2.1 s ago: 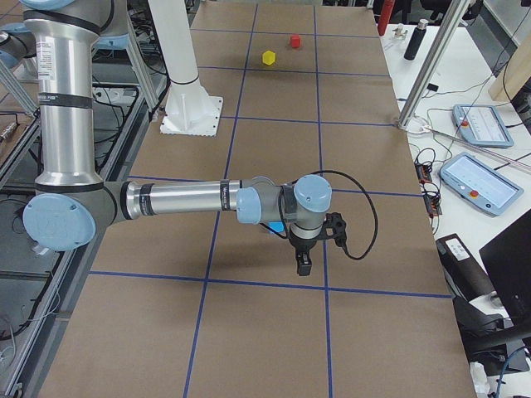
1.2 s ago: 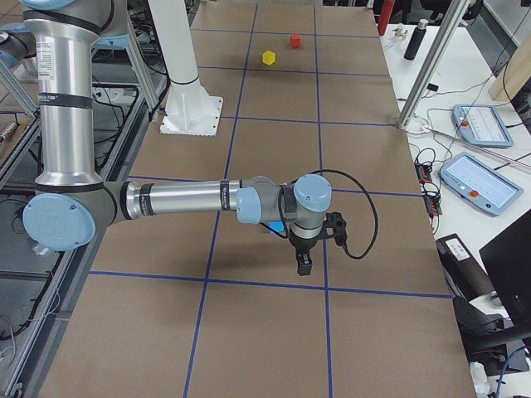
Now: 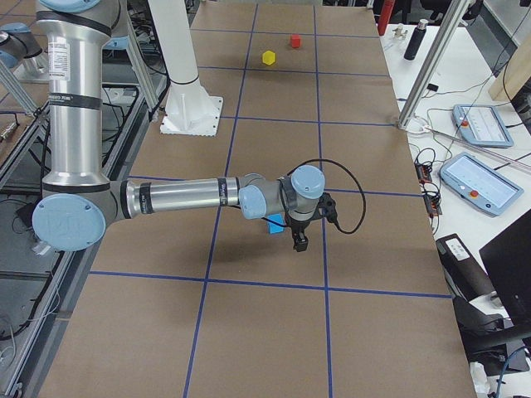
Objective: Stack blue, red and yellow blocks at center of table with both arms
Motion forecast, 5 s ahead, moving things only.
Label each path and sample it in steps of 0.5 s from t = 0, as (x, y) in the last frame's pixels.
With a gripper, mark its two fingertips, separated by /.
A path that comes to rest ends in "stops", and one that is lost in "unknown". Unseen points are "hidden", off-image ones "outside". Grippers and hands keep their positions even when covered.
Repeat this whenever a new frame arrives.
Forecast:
blue block: (275, 224) (275, 224) (276, 223) (278, 222) (280, 220) (298, 191) (306, 150) (304, 116) (301, 107) (300, 112) (299, 116)
robot's right gripper: (289, 222)/(297, 247) (278, 206)/(281, 229) (274, 210)/(276, 231) (270, 214)/(274, 232) (271, 218)/(274, 230) (292, 194)/(295, 204) (304, 140)/(306, 150) (300, 109)/(300, 117) (297, 106)/(296, 113) (297, 112)/(296, 119) (296, 115)/(295, 122)

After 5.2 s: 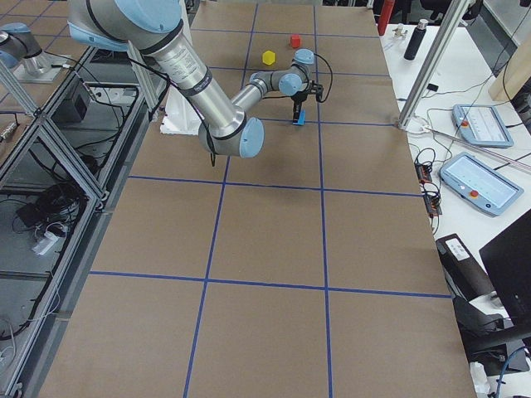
robot's left gripper: outside outside outside outside outside outside outside/(292, 1) (291, 10)/(292, 17) (294, 20)/(296, 28) (293, 28)/(294, 36) (294, 30)/(297, 39)
robot's right gripper: (296, 115)/(295, 122) (296, 115)/(295, 122) (295, 115)/(295, 122) (295, 115)/(295, 122) (295, 115)/(295, 122) (295, 114)/(295, 123) (296, 107)/(296, 120) (296, 109)/(296, 123) (294, 115)/(294, 130) stops

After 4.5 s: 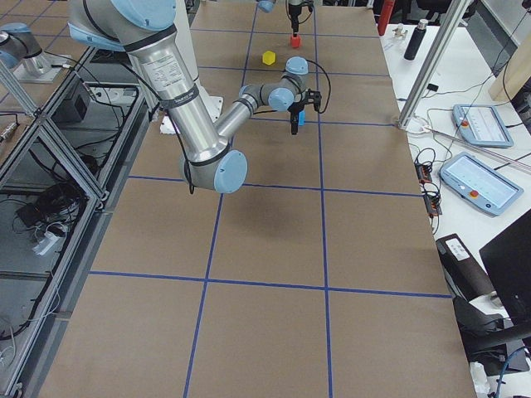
red block: (295, 41) (295, 41) (295, 41) (295, 41) (295, 41) (299, 57) (303, 74) (306, 88) (305, 98) (302, 104) (300, 107)
robot's left gripper: (293, 28)/(294, 36) (294, 31)/(297, 39) (294, 33)/(296, 42) (294, 37)/(296, 45) (295, 40)/(296, 45) (307, 45)/(308, 50) (302, 67)/(304, 73) (306, 90)/(307, 97) (307, 98)/(307, 105) (302, 102)/(301, 109) (301, 105)/(300, 112)
robot's right gripper: (294, 119)/(294, 134) (294, 119)/(294, 134) (294, 119)/(294, 134) (295, 118)/(295, 133) (295, 118)/(294, 133) (298, 130)/(298, 146) (305, 153)/(307, 170) (307, 172)/(309, 191) (309, 186)/(311, 206) stops

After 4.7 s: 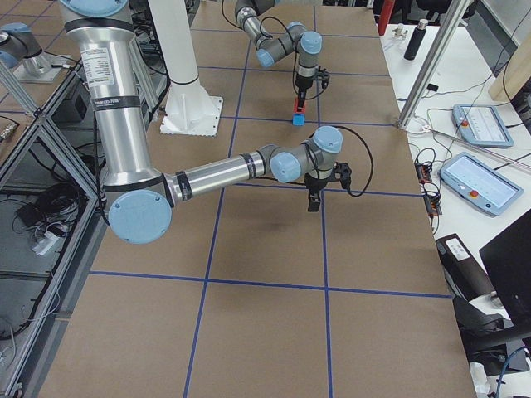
robot's left gripper: (300, 104)/(299, 111) (302, 106)/(301, 113) (301, 107)/(300, 114) (300, 107)/(300, 114) (300, 107)/(300, 114) (300, 107)/(300, 114) (300, 107)/(299, 114) (300, 106)/(299, 115) (300, 102)/(299, 114) (292, 74)/(290, 84) (274, 50)/(275, 59)

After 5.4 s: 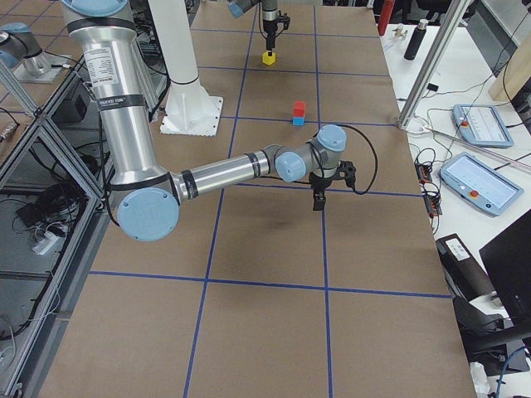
yellow block: (269, 58) (269, 58) (269, 58) (269, 58) (269, 58) (269, 58) (269, 57) (273, 60) (281, 67) (293, 82) (303, 95)
robot's left gripper: (273, 48)/(270, 56) (275, 49)/(266, 55) (275, 50)/(266, 56) (275, 52)/(267, 58) (275, 52)/(267, 58) (274, 53)/(266, 59) (272, 56)/(266, 60) (272, 57)/(267, 61) (284, 66)/(282, 71) (301, 85)/(300, 92) (303, 93)/(303, 100)

